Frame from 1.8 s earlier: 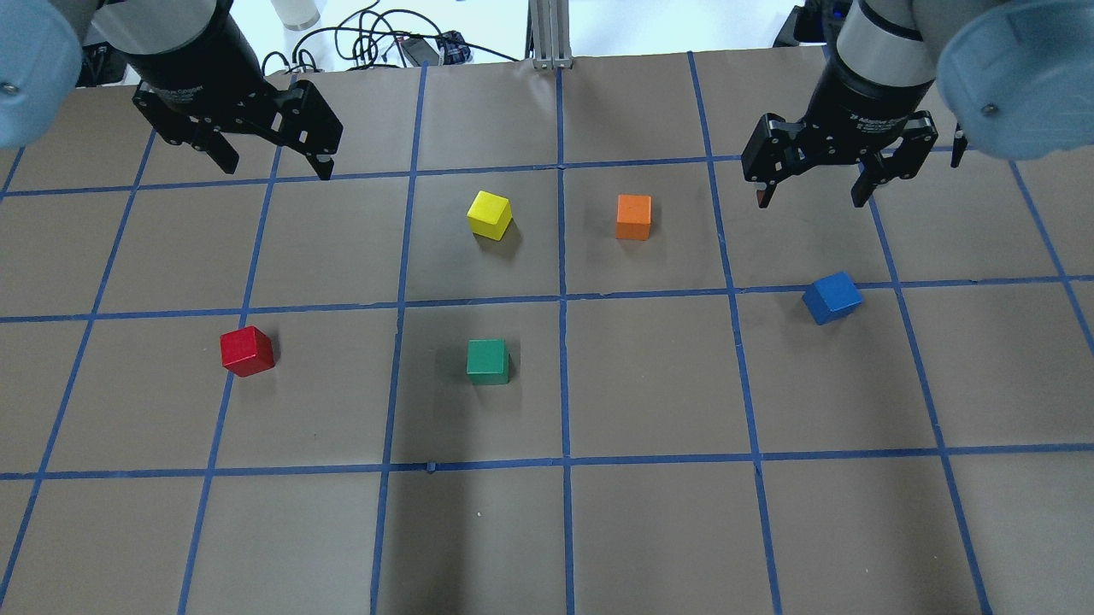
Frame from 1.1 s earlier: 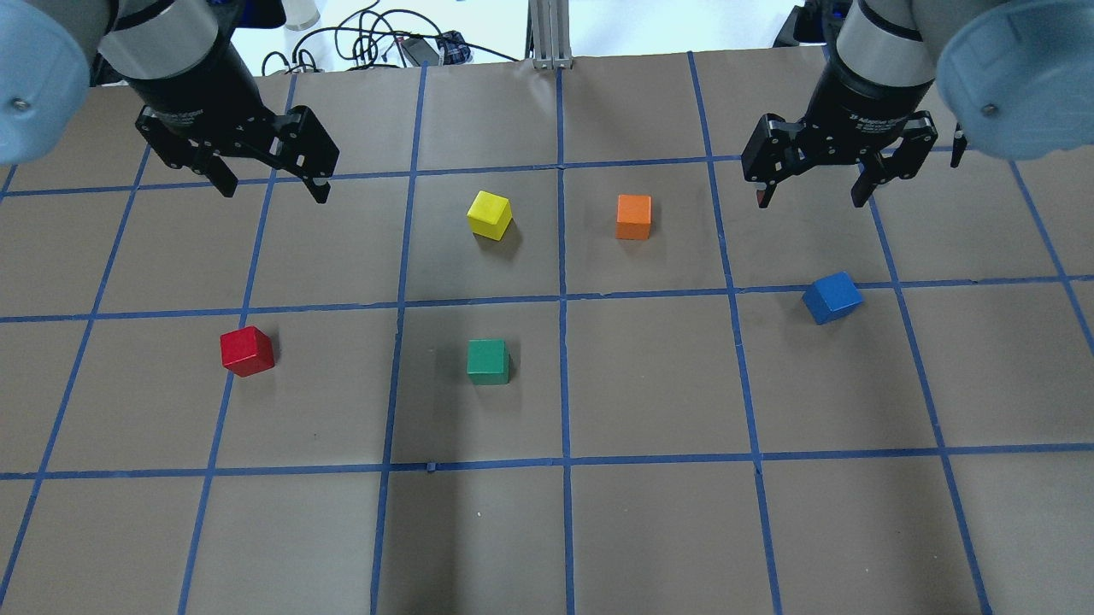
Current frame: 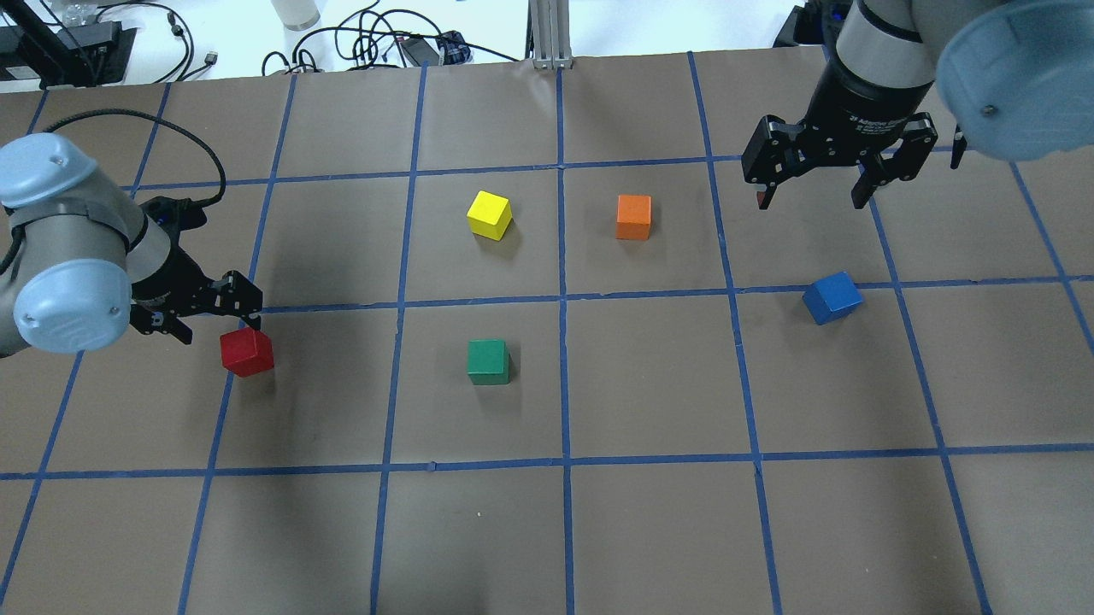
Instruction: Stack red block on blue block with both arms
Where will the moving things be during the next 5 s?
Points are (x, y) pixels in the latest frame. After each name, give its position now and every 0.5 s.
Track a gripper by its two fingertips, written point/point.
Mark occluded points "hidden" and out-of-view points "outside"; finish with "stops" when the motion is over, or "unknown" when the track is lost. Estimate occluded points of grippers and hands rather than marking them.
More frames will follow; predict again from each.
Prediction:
red block: (246, 350) (246, 350) (254, 340) (315, 275) (421, 270) (524, 267) (551, 270) (568, 272) stops
robot's left gripper: (192, 337)/(255, 324) (213, 358)/(272, 346) (229, 345)/(264, 340) (291, 276)/(326, 279) (421, 257)/(458, 259) (503, 266)/(539, 264) (535, 265)/(569, 264) (518, 255)/(579, 255) (397, 210)/(463, 218) (262, 208)/(341, 218) (238, 215)/(324, 216)

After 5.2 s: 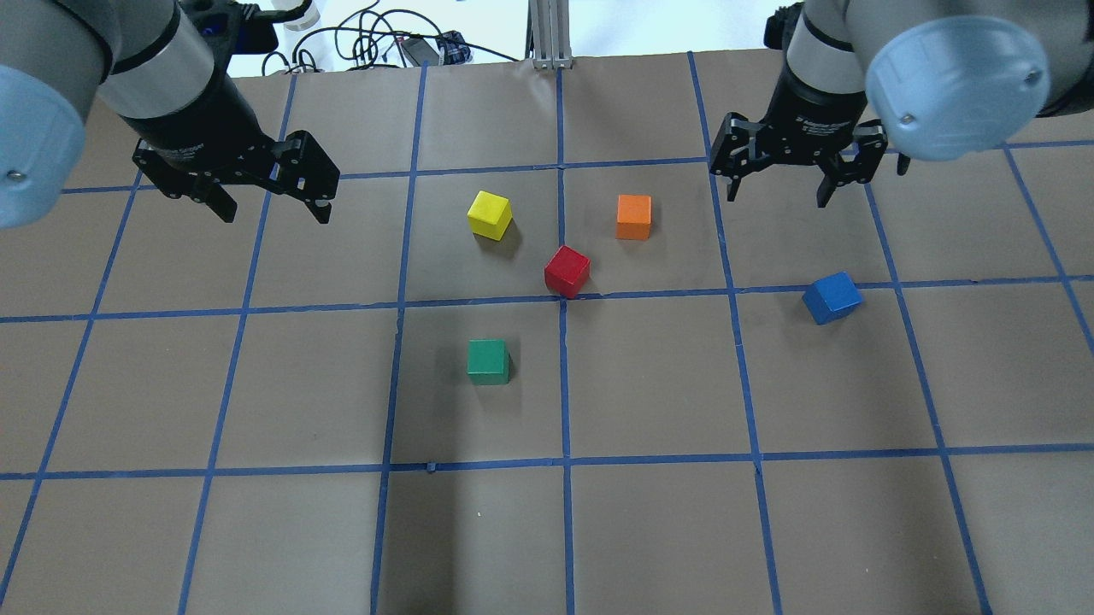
red block: (568, 272) (568, 272) (568, 272) (568, 272) (568, 272) (568, 272) (568, 272) (566, 272) (561, 271) (591, 250) (672, 235)
robot's right gripper: (732, 196)/(814, 202) (642, 199)/(713, 217) (595, 210)/(656, 238) (566, 226)/(621, 255) (553, 236)/(606, 265) (554, 247)/(606, 274) (549, 255)/(600, 282) (547, 262)/(592, 287) (548, 268)/(577, 285) (572, 248)/(605, 264) (651, 238)/(692, 247)

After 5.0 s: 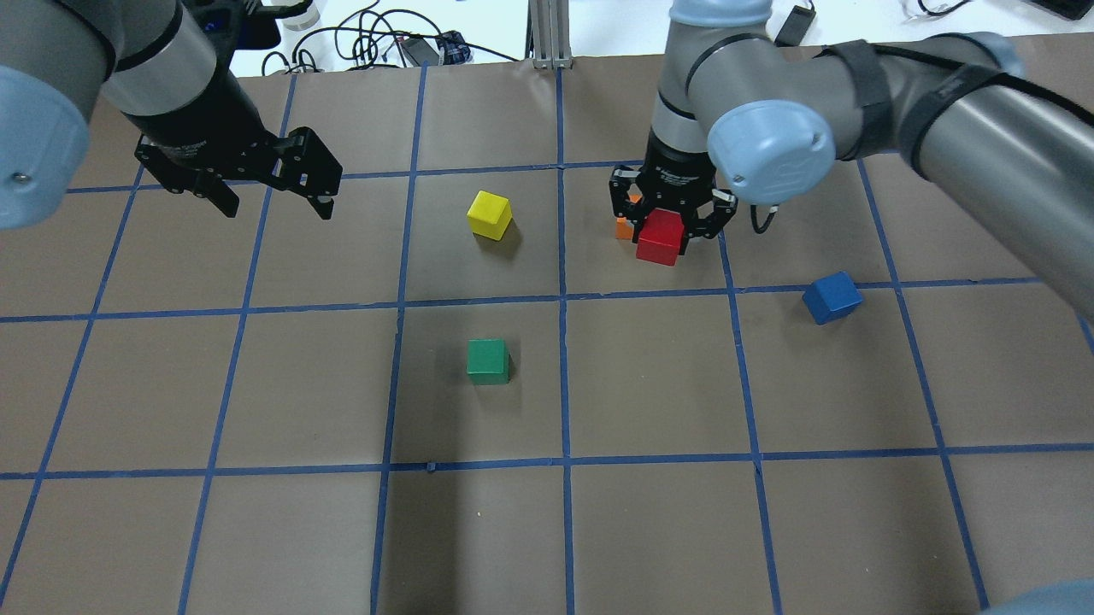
red block: (662, 236) (778, 230) (838, 242) (843, 253) (846, 263) (846, 268) stops
robot's right gripper: (642, 239)/(682, 249) (754, 234)/(797, 234) (820, 249)/(860, 243) (823, 263)/(859, 253) (832, 273)/(867, 262) (831, 278)/(865, 267) (832, 278)/(866, 268) (834, 280)/(868, 269) stops

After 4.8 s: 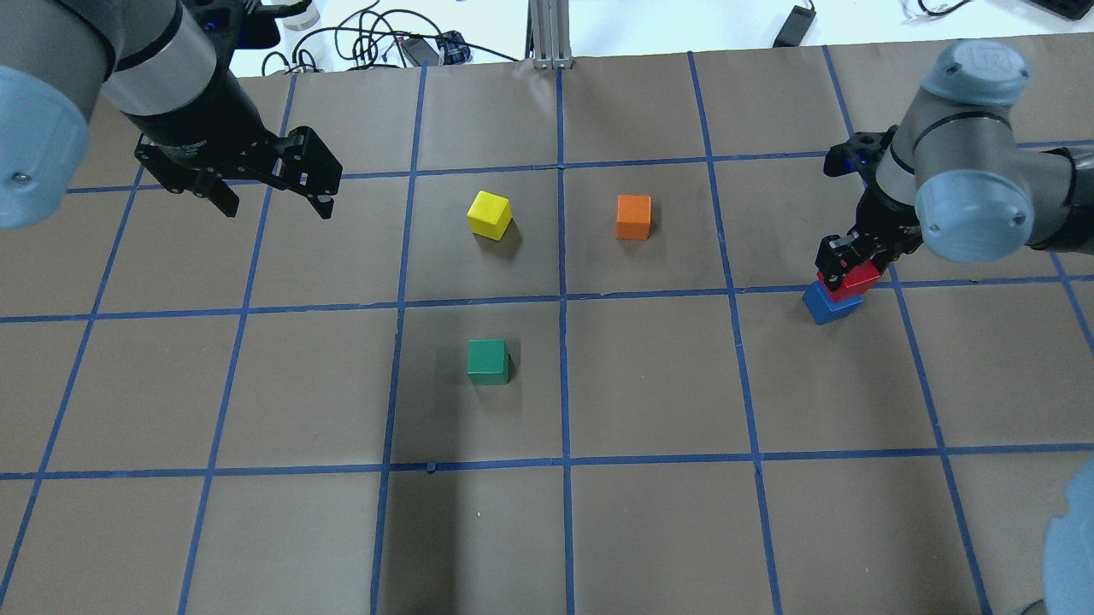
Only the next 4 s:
robot's right gripper: (833, 284)/(872, 272) (836, 280)/(896, 261) (860, 259)/(931, 241) (823, 241)/(907, 229) (758, 241)/(845, 241) (732, 227)/(820, 232) (740, 221)/(829, 225) (761, 220)/(851, 223) (767, 226)/(859, 229)

